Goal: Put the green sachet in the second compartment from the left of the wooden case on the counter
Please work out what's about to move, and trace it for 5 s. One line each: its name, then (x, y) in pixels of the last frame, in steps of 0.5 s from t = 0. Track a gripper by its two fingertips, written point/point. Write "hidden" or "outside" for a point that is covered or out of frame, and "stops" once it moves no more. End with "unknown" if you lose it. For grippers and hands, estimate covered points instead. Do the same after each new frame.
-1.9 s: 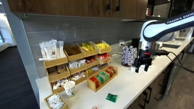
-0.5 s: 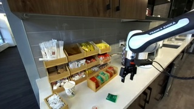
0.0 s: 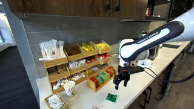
gripper: (125, 86)/(117, 89) (124, 87)/(117, 90) (120, 92)/(113, 94) (119, 94)/(112, 95) (117, 95)/(112, 95) (116, 96)/(113, 96) (115, 96)/(114, 96) (117, 95)/(113, 95) (119, 98)/(114, 97) (118, 101)/(116, 101) (116, 100)/(115, 100)

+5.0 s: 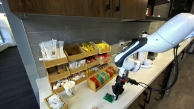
green sachet: (109, 98) (109, 97) (109, 97) (109, 97) (109, 97) (109, 97) (107, 98) (105, 97) (104, 93) (104, 88) (103, 84)
gripper: (116, 100)/(115, 100) (115, 98)/(115, 98) (113, 94)/(113, 94) (114, 93)/(112, 93) (116, 94)/(111, 94) (114, 95)/(110, 95) (112, 96)/(110, 96) (110, 94)/(110, 94) (108, 90)/(108, 90) (108, 84)/(108, 84) (106, 80)/(106, 80)

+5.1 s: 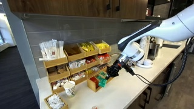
green sachet: (102, 83) (101, 78) (101, 75) stops
gripper: (106, 80)/(106, 80) (104, 75)/(104, 75) (104, 72)/(104, 72) stops

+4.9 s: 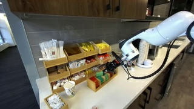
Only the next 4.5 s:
green sachet: (100, 74) (100, 75) (101, 76) (101, 77) (101, 77) (100, 78) stops
gripper: (103, 72)/(103, 72) (104, 73)/(104, 73) (104, 75)/(104, 74) (103, 75)/(103, 75) (103, 75)/(103, 75) (104, 77)/(103, 74) (106, 78)/(103, 72) (112, 79)/(107, 72) (120, 79)/(112, 72) (125, 75)/(116, 69)

